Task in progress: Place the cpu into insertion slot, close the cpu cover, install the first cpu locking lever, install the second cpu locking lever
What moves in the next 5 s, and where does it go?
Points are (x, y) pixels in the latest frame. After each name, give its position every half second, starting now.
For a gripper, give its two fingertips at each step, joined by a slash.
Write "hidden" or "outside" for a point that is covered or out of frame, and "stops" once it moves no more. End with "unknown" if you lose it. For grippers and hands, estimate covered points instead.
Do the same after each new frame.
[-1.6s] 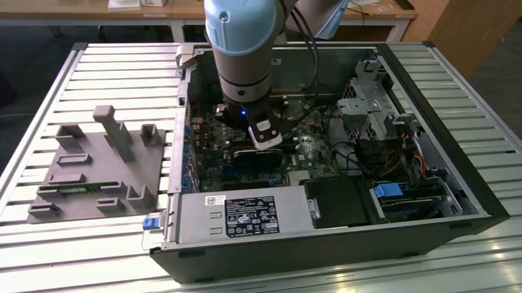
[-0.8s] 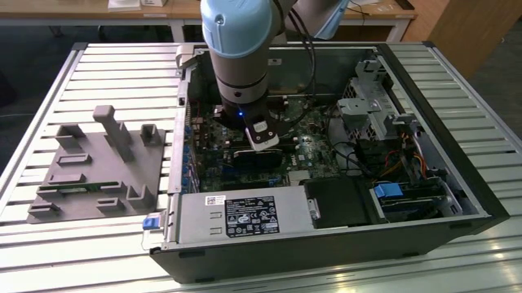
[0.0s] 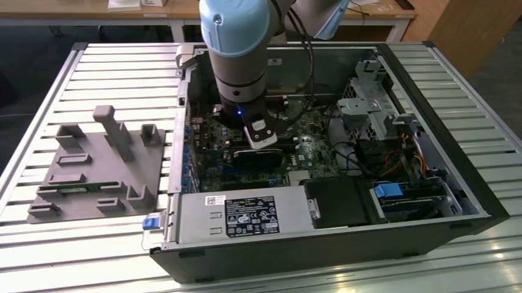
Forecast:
gripper: (248, 139)/(248, 139) (246, 139)/(246, 139) (245, 138)/(245, 138) (245, 137)/(245, 137) (245, 138)/(245, 138) (245, 138)/(245, 138) (245, 137)/(245, 137) (245, 134)/(245, 134) (245, 131)/(245, 131) (245, 128)/(245, 128) (246, 124)/(245, 124)

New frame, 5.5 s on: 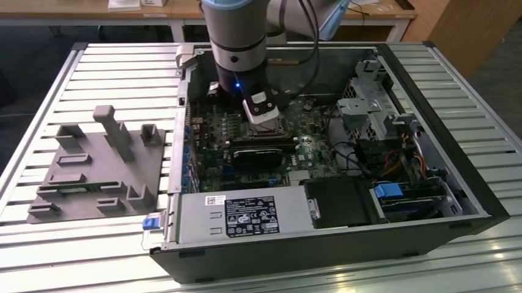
gripper: (248, 123)/(248, 123) (253, 123)/(253, 123) (258, 123)/(258, 123) (262, 124)/(262, 124) (262, 126)/(262, 126) (262, 128)/(262, 128) (262, 130)/(262, 130) (261, 132)/(261, 132) stops

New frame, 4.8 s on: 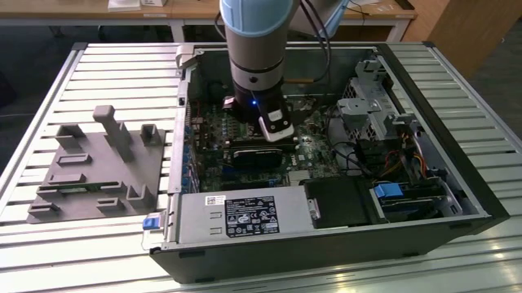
gripper: (259, 135)/(259, 135) (258, 135)/(258, 135) (256, 136)/(256, 136) (254, 137)/(254, 137) (252, 139)/(252, 139) (251, 140)/(251, 140) stops

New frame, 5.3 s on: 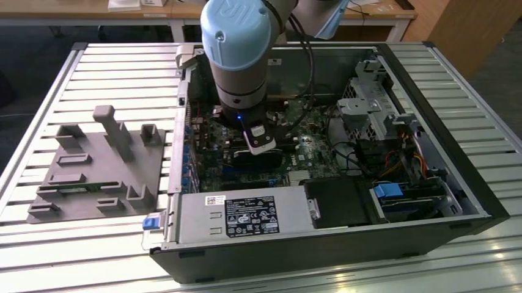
gripper: (248, 138)/(247, 138) (247, 138)/(247, 138) (247, 138)/(247, 138) (247, 138)/(247, 138) (247, 135)/(247, 135) (249, 134)/(249, 134) (254, 134)/(254, 134) (260, 133)/(259, 133) (265, 133)/(264, 133) stops

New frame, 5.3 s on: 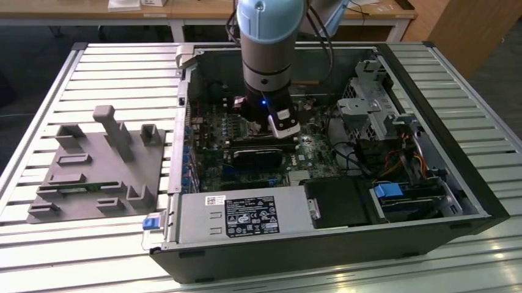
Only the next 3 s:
gripper: (265, 132)/(265, 132) (265, 130)/(265, 130) (265, 128)/(265, 128) (265, 127)/(265, 127) (265, 123)/(265, 123) (266, 119)/(266, 119) (266, 119)/(266, 119)

